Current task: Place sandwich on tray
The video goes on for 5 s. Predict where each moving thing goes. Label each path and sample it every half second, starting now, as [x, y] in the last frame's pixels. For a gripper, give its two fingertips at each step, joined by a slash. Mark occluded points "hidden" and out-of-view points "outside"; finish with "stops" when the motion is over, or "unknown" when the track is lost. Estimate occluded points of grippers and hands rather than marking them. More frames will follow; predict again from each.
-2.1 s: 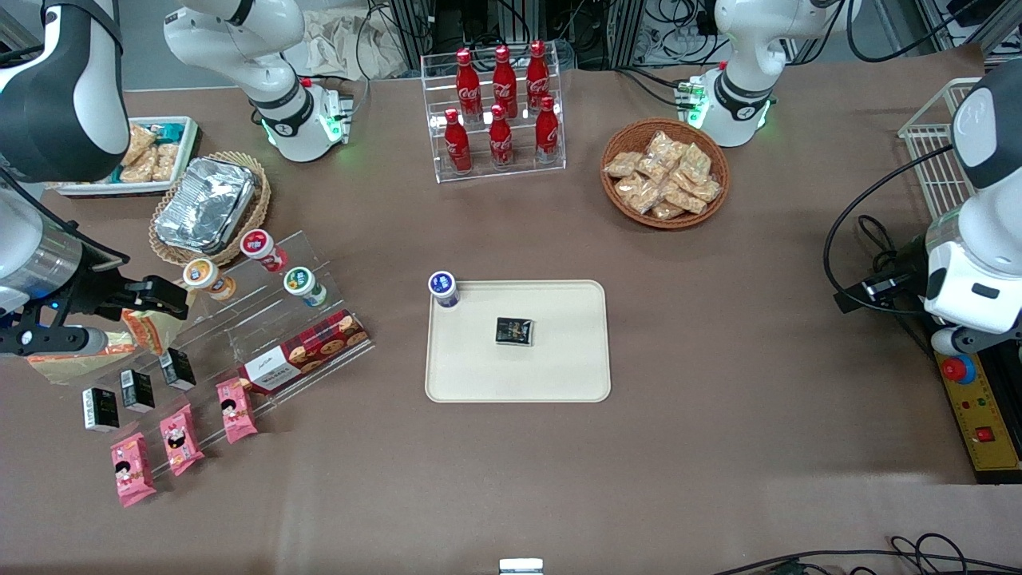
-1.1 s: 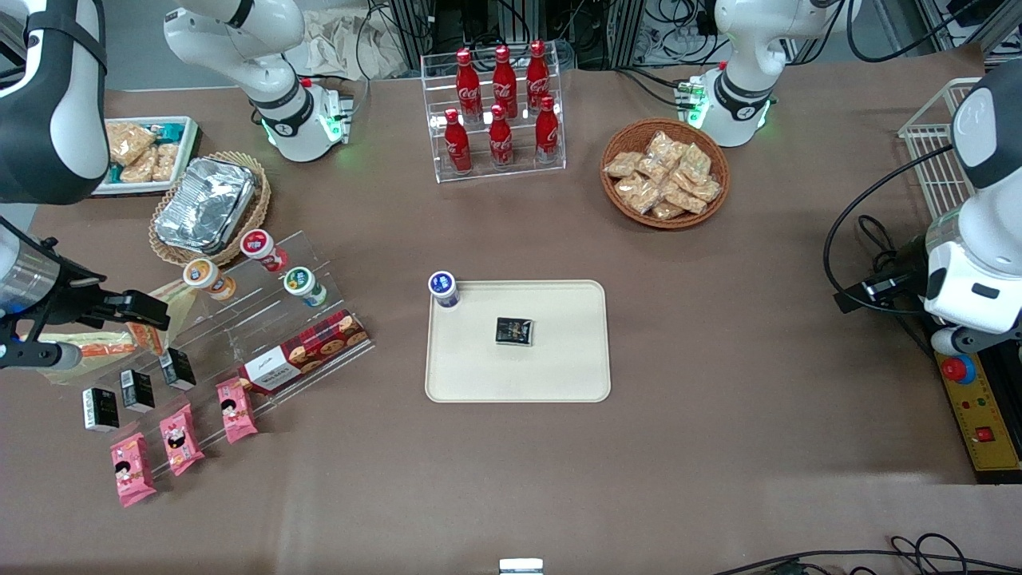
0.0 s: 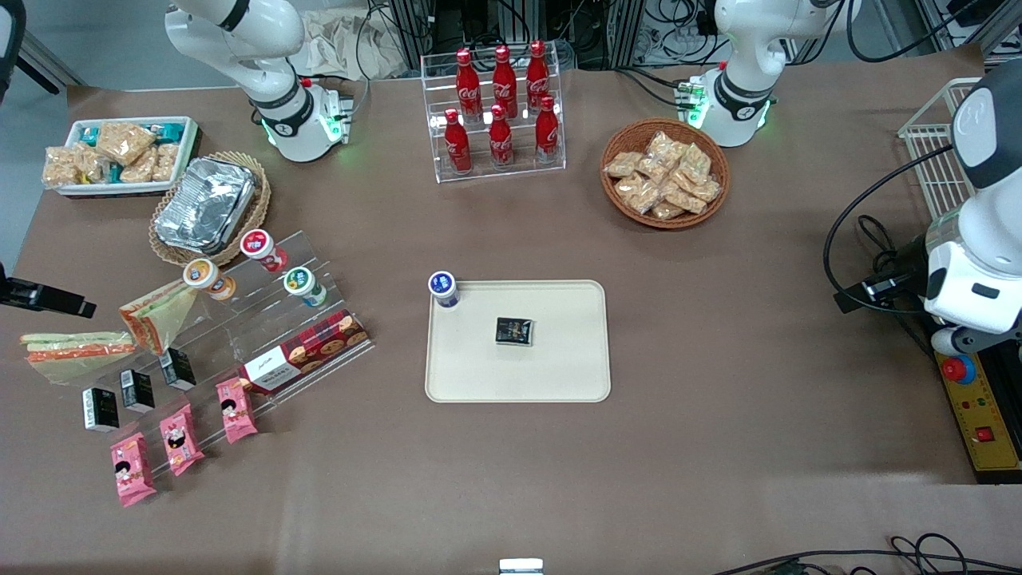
wrapped triangular sandwich: [77, 355] [77, 355] [77, 355] [77, 355] [77, 355] [77, 355] [77, 355] [77, 354] [71, 352] [48, 343] [51, 337]
gripper: [42, 302]/[93, 311] [40, 301]/[79, 320] [36, 315]/[85, 320] [16, 328]/[68, 326] [5, 320]/[42, 340] [23, 325]/[43, 355] [38, 333]/[50, 366] [47, 335]/[57, 368] [55, 348]/[60, 362] [11, 343]/[15, 351] [13, 334]/[17, 342]

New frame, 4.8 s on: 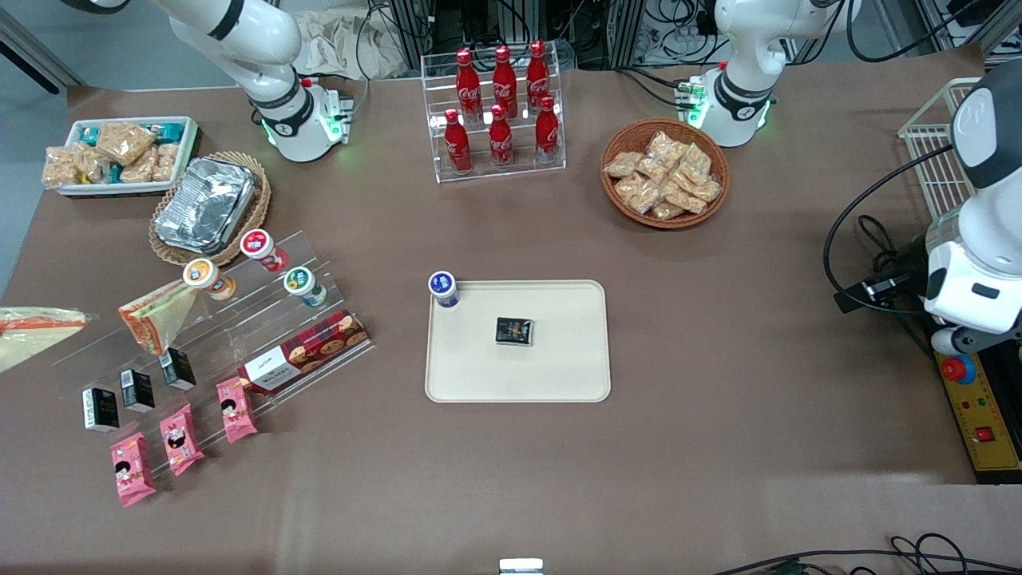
wrapped triangular sandwich: [24, 332] [104, 346] [169, 348] [287, 347] [395, 344] [469, 332] [511, 336] [522, 351] [519, 361] stops
gripper: outside [78, 344]/[87, 352] [140, 346]/[152, 351] [257, 337]/[270, 334] [397, 336]/[407, 329] [468, 334]/[473, 324] [510, 334]/[512, 325] [519, 349]/[521, 340] [517, 364]/[519, 348] [512, 376]/[518, 338] [504, 370]/[526, 330]

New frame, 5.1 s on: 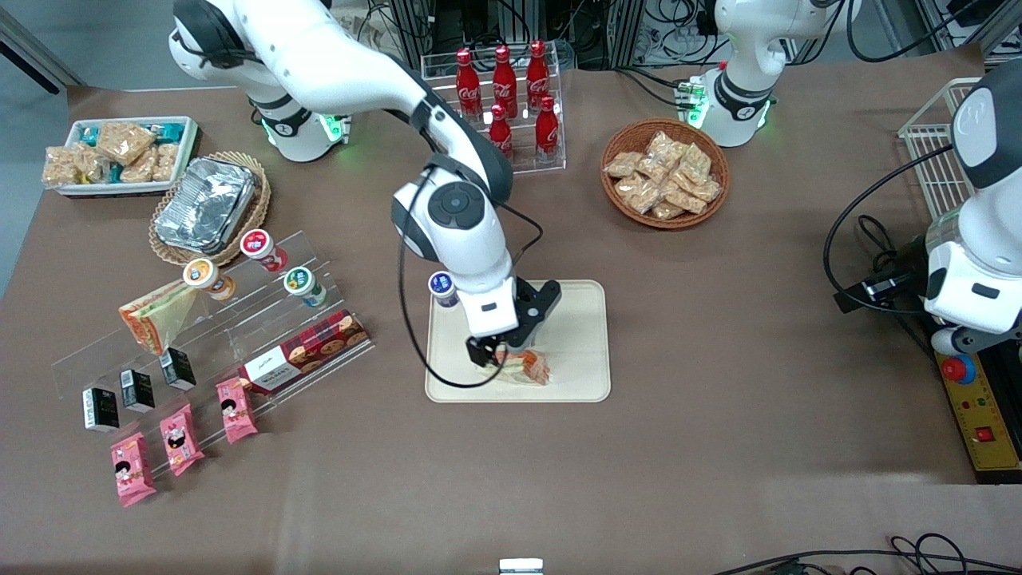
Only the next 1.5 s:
gripper: [493, 361]/[522, 323] [394, 348]/[442, 317] [270, 339]/[327, 318] [144, 304]/[205, 294]

